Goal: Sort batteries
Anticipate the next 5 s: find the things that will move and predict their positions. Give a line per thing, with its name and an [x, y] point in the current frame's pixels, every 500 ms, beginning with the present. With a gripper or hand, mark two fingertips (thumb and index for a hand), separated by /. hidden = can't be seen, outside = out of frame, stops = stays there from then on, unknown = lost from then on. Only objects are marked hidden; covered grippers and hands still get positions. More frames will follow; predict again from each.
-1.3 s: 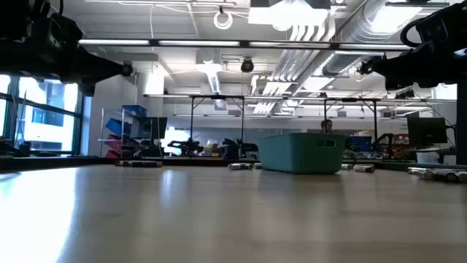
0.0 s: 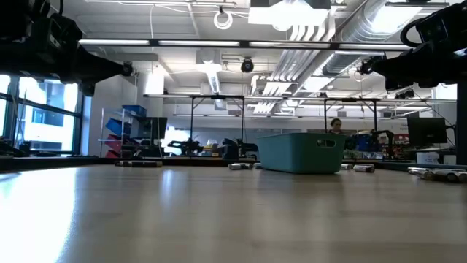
green plastic basket: [301, 153] [301, 153] [301, 153] [301, 153] [301, 153] [301, 153] [301, 153] [300, 153] [302, 143] [295, 126] [188, 119]
robot's left gripper: [123, 69]/[123, 69] [124, 51]/[124, 51] [115, 8]/[115, 8] [149, 51]/[150, 49] [203, 77]/[209, 72] [266, 96]/[265, 92] [302, 122]/[301, 124] [300, 145]/[302, 146] [302, 140]/[303, 140] [283, 96]/[283, 96] [156, 85]/[156, 85]

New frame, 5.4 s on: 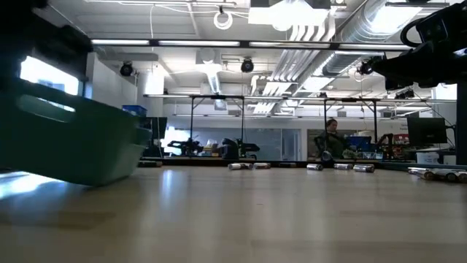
green plastic basket: [69, 134] [50, 140] [34, 144] [31, 144] stops
silver battery: [236, 167] [236, 167] [236, 167] [236, 167] [236, 167] [236, 167] [236, 167] [236, 167] [234, 166] [231, 160] [226, 126]
robot's left gripper: outside outside outside outside outside [182, 41]/[188, 34] [228, 127]/[241, 125] [229, 162]/[244, 163] [229, 165]/[238, 166] [229, 166]/[230, 166] [228, 129]/[229, 128]

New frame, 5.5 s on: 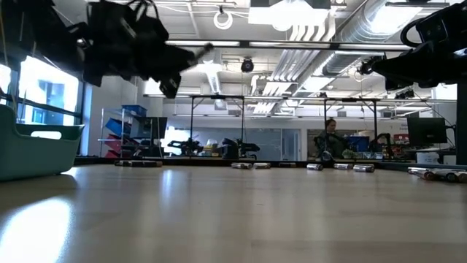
silver battery: [203, 53] [92, 45] [62, 70] [33, 94] [27, 122] hidden hidden hidden hidden hidden hidden
robot's left gripper: [195, 58]/[193, 55] outside [109, 43]/[107, 39] [18, 86]/[18, 84] [15, 113]/[16, 113] [22, 133]/[25, 134] [30, 162]/[33, 162] [19, 162]/[33, 164] [66, 78]/[83, 67] [186, 77]/[194, 67] [248, 121]/[257, 115]

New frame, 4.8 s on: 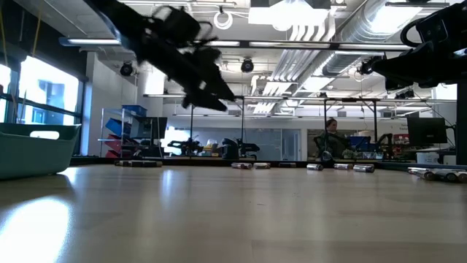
copper-tipped battery: [238, 165] hidden hidden hidden [238, 165] [238, 165] [238, 165] [238, 165] [237, 165] [232, 165] [228, 165]
operator's hand: outside outside outside outside outside outside outside [31, 37]/[154, 66] [7, 50]/[50, 92] [3, 25]/[102, 79] [4, 18]/[98, 84]
robot's left gripper: [228, 109]/[235, 101] [257, 140]/[269, 137] [259, 154]/[271, 153] [259, 157]/[267, 156] [260, 156]/[266, 159] [245, 144]/[246, 146] [245, 145]/[237, 149] [242, 158]/[234, 161] [226, 167]/[220, 167] [234, 159]/[228, 159] [236, 162]/[232, 162]

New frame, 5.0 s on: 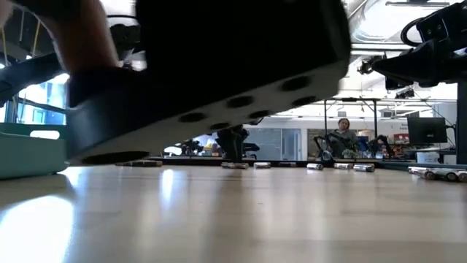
silver battery: [240, 166] [240, 166] [240, 166] [239, 166] [230, 167] [229, 166] [247, 99] [197, 47] [96, 56] [21, 99] [13, 123]
copper-tipped battery: [228, 165] [220, 166] [216, 165] [216, 165] hidden [215, 166] stops
operator's hand: [4, 18]/[98, 84] [4, 18]/[104, 82] [4, 22]/[84, 79] [6, 44]/[84, 66] [4, 47]/[26, 84] outside outside outside outside outside outside
robot's left gripper: [236, 162]/[232, 162] [236, 163]/[232, 164] [235, 163]/[232, 163] [232, 163]/[231, 163] [225, 168]/[220, 168] [223, 165]/[222, 165] [240, 101]/[240, 101] [188, 52]/[189, 51] [83, 59]/[85, 58] outside outside

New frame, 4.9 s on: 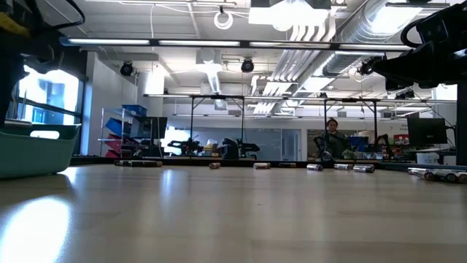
black and copper battery: [122, 163] [122, 163] [122, 163] [122, 163] [122, 163] [122, 163] [122, 163] [122, 163] [122, 163] [126, 145] [136, 104]
black and copper battery: [133, 164] [133, 164] [133, 164] [133, 164] [133, 164] [133, 164] [133, 164] [133, 164] [135, 164] [142, 164] [150, 164]
black and copper battery: [149, 164] [149, 164] [149, 164] [149, 164] [149, 164] [149, 164] [149, 164] [149, 164] [151, 164] [159, 165] [168, 165]
robot's left gripper: outside outside outside outside [132, 56]/[142, 41] [134, 114]/[144, 113] [119, 145]/[120, 148] [116, 158]/[112, 162] [116, 165]/[115, 167] [118, 151]/[118, 151] [136, 91]/[137, 91]

